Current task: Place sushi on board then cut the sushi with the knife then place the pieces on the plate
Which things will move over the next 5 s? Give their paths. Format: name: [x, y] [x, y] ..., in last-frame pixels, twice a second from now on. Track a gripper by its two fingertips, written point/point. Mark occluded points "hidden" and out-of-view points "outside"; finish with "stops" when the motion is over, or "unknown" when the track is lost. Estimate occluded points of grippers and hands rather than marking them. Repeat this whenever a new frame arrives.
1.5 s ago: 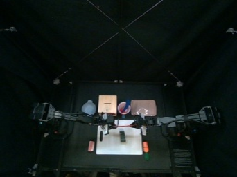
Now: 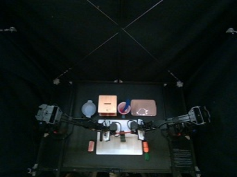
dark green sushi piece: [122, 133] [122, 133] [122, 133] [122, 132] [122, 130] [122, 129] stops

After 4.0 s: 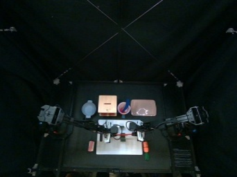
red knife: [124, 135] [124, 135] [124, 136] [124, 137] [124, 137] [125, 140] [125, 140] stops
robot's left gripper: [116, 135]/[116, 139] [116, 135]/[116, 140] [116, 136]/[115, 140] [115, 137]/[115, 142] [115, 137]/[115, 141] [116, 141]/[116, 145] [116, 141]/[116, 145] [116, 140]/[116, 145] [116, 140]/[115, 144] [116, 140]/[115, 144] [116, 142]/[115, 146]
robot's right gripper: [132, 135]/[132, 134] [132, 135]/[132, 134] [132, 136]/[132, 135] [133, 139]/[133, 138] [132, 137]/[132, 136] [133, 140]/[133, 139] [132, 140]/[132, 139] [132, 140]/[132, 139] [132, 140]/[132, 139] [132, 141]/[132, 140] [133, 144]/[133, 143]

